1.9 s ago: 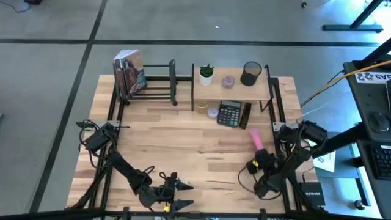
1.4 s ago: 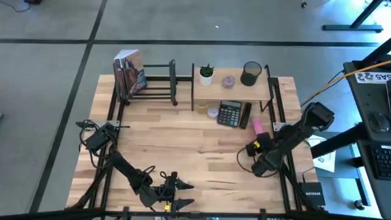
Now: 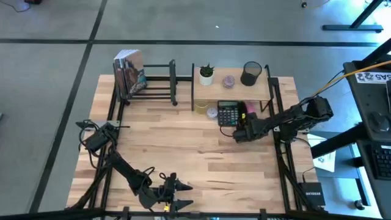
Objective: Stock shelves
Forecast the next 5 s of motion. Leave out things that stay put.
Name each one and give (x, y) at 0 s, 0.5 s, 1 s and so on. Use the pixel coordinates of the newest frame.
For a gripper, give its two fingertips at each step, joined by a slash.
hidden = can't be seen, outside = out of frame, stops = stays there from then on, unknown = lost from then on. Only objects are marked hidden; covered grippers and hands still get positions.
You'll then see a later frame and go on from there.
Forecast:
black mesh pen cup: (250, 73) (250, 73) (250, 73) (250, 73) (250, 73) (250, 73) (250, 73) (250, 73) (250, 74) (247, 95) (248, 140)
left gripper: (193, 188)/(194, 202) (193, 188)/(194, 202) (193, 188)/(194, 202) (194, 187)/(195, 200) (200, 179)/(201, 192) (206, 172)/(207, 184) (211, 166)/(211, 178) (209, 165)/(211, 177) (208, 168)/(209, 180) (206, 170)/(207, 183) (200, 174)/(201, 188)
right gripper: (247, 116)/(255, 114) (247, 117)/(256, 115) (246, 118)/(257, 116) (245, 116)/(258, 114) (245, 100)/(256, 99) (245, 84)/(255, 85) (246, 72)/(254, 74) (247, 73)/(252, 75) (247, 74)/(252, 75) (244, 94)/(248, 96) (246, 138)/(251, 139)

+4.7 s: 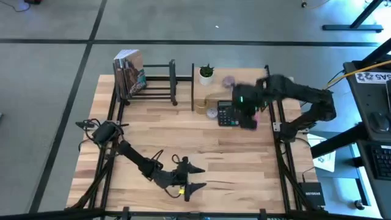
black mesh pen cup: (244, 109) (251, 160) (255, 168) (259, 176) (261, 182) stops
left gripper: (205, 170)/(206, 184) (196, 176)/(197, 191) (196, 176)/(197, 192) (195, 177)/(196, 192) stops
right gripper: (242, 108)/(246, 109) (249, 157)/(254, 159) (252, 164)/(257, 167) (255, 172)/(261, 174) (254, 175)/(261, 180) (226, 148)/(232, 154) (206, 125)/(213, 130) (201, 111)/(209, 113) (201, 107)/(208, 109) (202, 109)/(206, 111) (200, 115)/(204, 116)

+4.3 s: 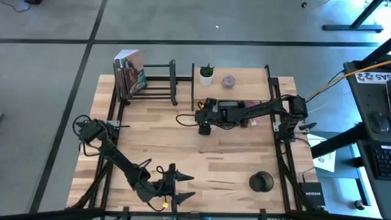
gold wire pen cup: (202, 105) (200, 110) (198, 115) (199, 121) (209, 133) (219, 144) (242, 150) (267, 154) (269, 156) stops
right gripper: (202, 107)/(206, 109) (201, 113)/(205, 114) (200, 118)/(203, 119) (201, 125)/(204, 125) (211, 135)/(215, 135) (221, 145)/(225, 145) (242, 149)/(246, 150) (266, 150)/(270, 152) (265, 149)/(269, 152) (256, 131)/(256, 139) (247, 113)/(242, 127)

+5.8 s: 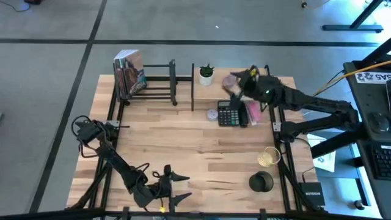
jar of purple clips: (229, 82) (229, 82) (229, 82) (228, 82) (226, 82) (225, 82) (224, 82) (224, 82) (223, 86) (224, 95) (210, 111)
left gripper: (189, 178)/(192, 193) (189, 152)/(197, 163) (188, 143)/(197, 154) (188, 141)/(198, 151) (190, 142)/(199, 152) (191, 143)/(200, 154) (191, 143)/(200, 154) (191, 143)/(200, 154) (191, 143)/(200, 154) (191, 143)/(200, 154) (184, 147)/(192, 159)
right gripper: (230, 73)/(222, 87) (230, 68)/(223, 83) (228, 75)/(225, 87) (228, 78)/(225, 90) (228, 78)/(224, 91) (228, 77)/(223, 91) (226, 76)/(221, 91) (222, 75)/(219, 89) (219, 79)/(218, 91) (219, 88)/(222, 101) (204, 105)/(209, 118)

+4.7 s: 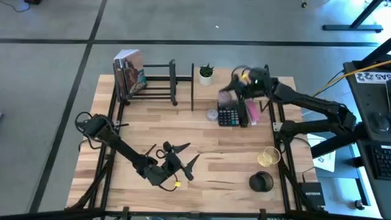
jar of purple clips: (225, 98) (200, 120) (175, 142) (155, 153) (146, 149) stops
small whitish round container: (212, 115) (212, 115) (212, 115) (212, 115) (212, 115) (212, 115) hidden hidden hidden hidden (205, 133)
left gripper: (191, 143)/(200, 154) (179, 150)/(187, 163) (168, 157)/(174, 171) (161, 162)/(166, 177) (159, 162)/(166, 177) (160, 162)/(166, 178) (160, 163)/(167, 178) (161, 164)/(167, 179) (162, 164)/(168, 178) stops
right gripper: (219, 91)/(224, 105) (194, 114)/(198, 127) (169, 136)/(173, 149) (149, 148)/(153, 160) (139, 138)/(142, 151) (147, 125)/(149, 139) (175, 122)/(178, 137) (204, 119)/(206, 134) (203, 122)/(206, 136) (203, 125)/(205, 139) (202, 128)/(203, 142)

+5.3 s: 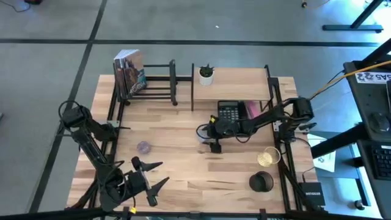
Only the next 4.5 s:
small whitish round container: (203, 135) (195, 142) (170, 161) (146, 165) (143, 166) stops
right gripper: (201, 130)/(202, 143) (193, 136)/(194, 150) (166, 154)/(170, 169) (143, 159)/(147, 172) (139, 159)/(145, 173) (141, 155)/(148, 172) (154, 137)/(161, 154) (167, 118)/(173, 136) (192, 96)/(194, 114) (218, 82)/(215, 99)

